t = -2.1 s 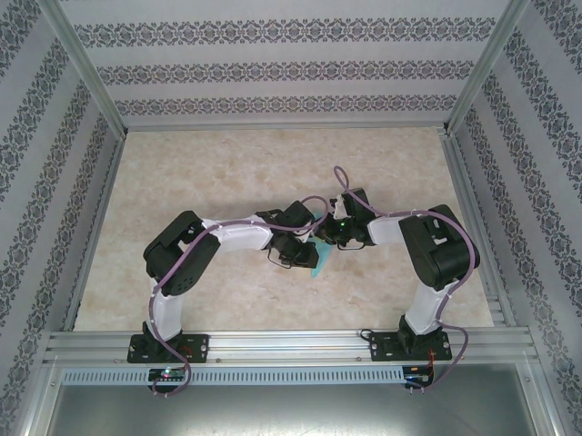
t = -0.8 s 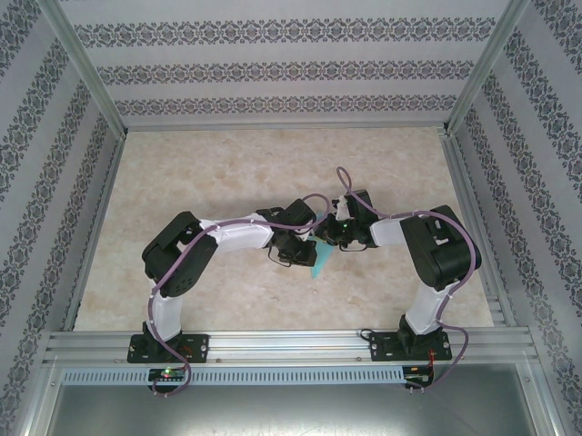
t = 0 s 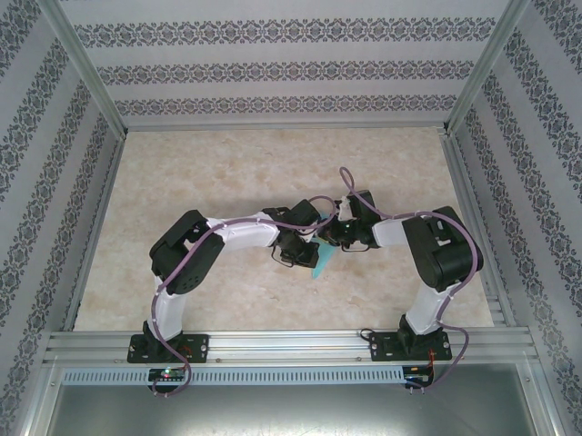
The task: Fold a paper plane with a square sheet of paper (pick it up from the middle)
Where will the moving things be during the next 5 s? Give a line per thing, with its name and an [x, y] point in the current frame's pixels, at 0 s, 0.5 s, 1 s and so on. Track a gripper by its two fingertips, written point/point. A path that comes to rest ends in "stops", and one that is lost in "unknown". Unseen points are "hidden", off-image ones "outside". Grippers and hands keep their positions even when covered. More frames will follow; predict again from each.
robot's left gripper: [310, 265]/[313, 266] [309, 265]/[312, 266] [309, 265]/[312, 266] [309, 265]/[312, 266] [306, 262]/[310, 265] [300, 257]/[305, 261] [296, 265]/[301, 269] [296, 261]/[302, 265] [309, 254]/[312, 256] stops
robot's right gripper: [314, 234]/[316, 235] [326, 236]/[330, 239] [321, 239]/[322, 240] [319, 242]/[319, 242] [320, 242]/[320, 242] [320, 242]/[320, 242] [321, 242]/[321, 242] [320, 241]/[320, 241] [320, 241]/[320, 241] [322, 240]/[323, 241] [333, 232]/[334, 233]

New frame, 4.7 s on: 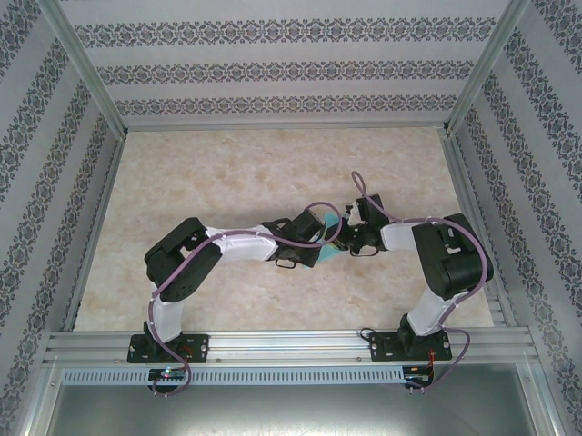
robot's right gripper: [325, 239]/[326, 239] [338, 225]/[338, 226] [348, 214]/[349, 214] [330, 228]/[331, 228] [345, 215]/[345, 216] [351, 206]/[356, 209] [336, 230]/[345, 237] [336, 232]/[345, 240] [336, 233]/[345, 241] [335, 233]/[344, 241] [332, 229]/[342, 239]

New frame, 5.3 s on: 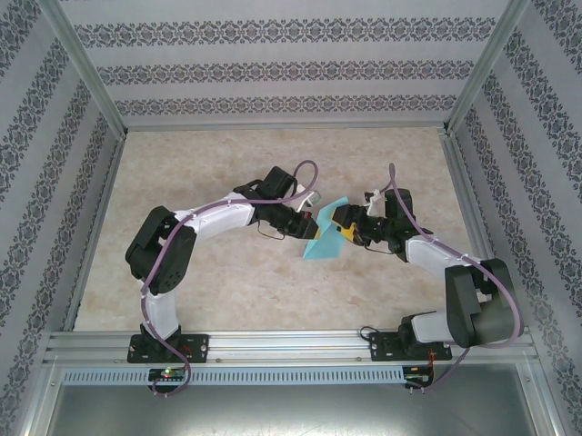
light blue folded paper: [326, 232] [328, 224] [326, 218] [324, 212] [321, 206] [318, 202] [318, 202] [318, 203] [318, 204] [310, 201] [289, 197]
robot's left gripper: [318, 237]/[318, 237] [322, 230]/[323, 231] [319, 225]/[321, 226] [315, 220]/[321, 220] [295, 210]/[308, 209] [293, 220]/[307, 213] [305, 219]/[315, 211] [308, 216]/[314, 213] [308, 218]/[310, 217] [305, 216]/[306, 215] [261, 212]/[263, 213]
robot's right gripper: [329, 217]/[337, 228] [323, 211]/[328, 221] [323, 208]/[326, 215] [323, 208]/[324, 210] [323, 203]/[323, 204] [319, 202]/[319, 202] [318, 200]/[319, 201] [318, 202]/[318, 203] [318, 203]/[319, 205] [323, 201]/[327, 209] [336, 206]/[343, 216]

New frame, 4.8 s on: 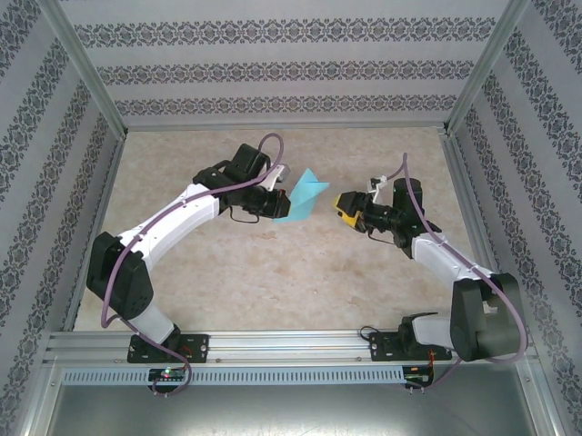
light blue folded paper: [300, 197] [277, 196] [283, 219] [288, 237] [287, 238] [287, 239] [288, 240] [292, 241] stops
robot's left gripper: [288, 212]/[290, 212] [254, 211]/[256, 212] [275, 244]/[277, 248] [284, 253]/[290, 267] [283, 236]/[299, 252] [240, 230]/[260, 232] [239, 229]/[258, 228] [242, 234]/[260, 232] [258, 238]/[274, 234] [274, 243]/[288, 238] [282, 238]/[292, 233]
robot's right gripper: [333, 203]/[338, 213] [338, 204]/[345, 215] [345, 200]/[352, 212] [343, 204]/[351, 216] [329, 215]/[336, 223] [286, 238]/[291, 240] [277, 248]/[281, 249] [289, 254]/[292, 255] stops

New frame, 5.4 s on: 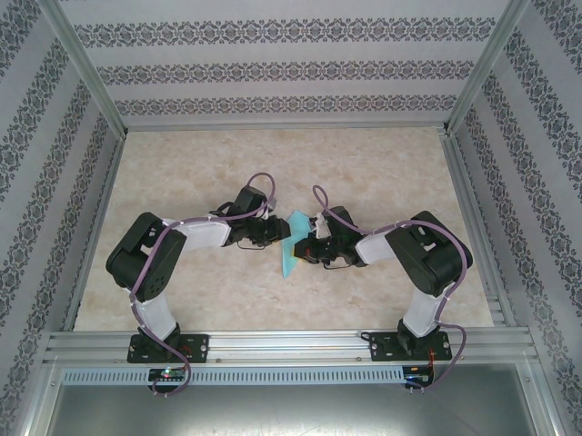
robot's left gripper: [285, 237]/[291, 235] [284, 243]/[284, 243] [282, 243]/[285, 242] [283, 241]/[289, 240] [281, 249]/[287, 248] [283, 251]/[284, 251] [289, 251]/[290, 251] [293, 253]/[294, 253] stops

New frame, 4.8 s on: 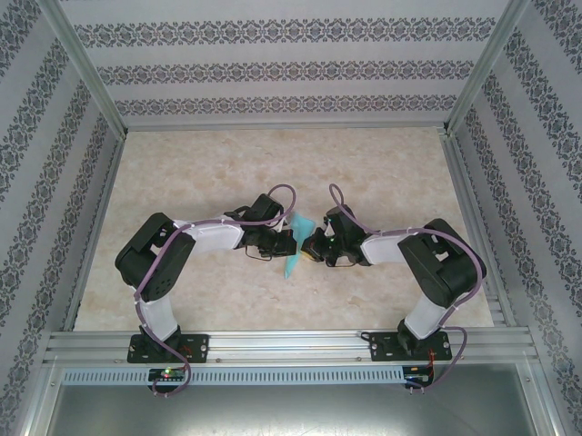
robot's left gripper: [295, 253]/[296, 253] [297, 253]/[298, 253] [297, 255]/[298, 254] [297, 254]/[300, 254] [298, 254]/[303, 254] [299, 255]/[301, 255] [298, 254]/[301, 254] [297, 246]/[301, 246] [297, 260]/[301, 260] [297, 265]/[301, 265] [297, 265]/[302, 266]
robot's right gripper: [302, 250]/[302, 250] [302, 251]/[302, 251] [301, 250]/[301, 251] [305, 250]/[306, 251] [312, 238]/[314, 239] [304, 240]/[305, 241] stops

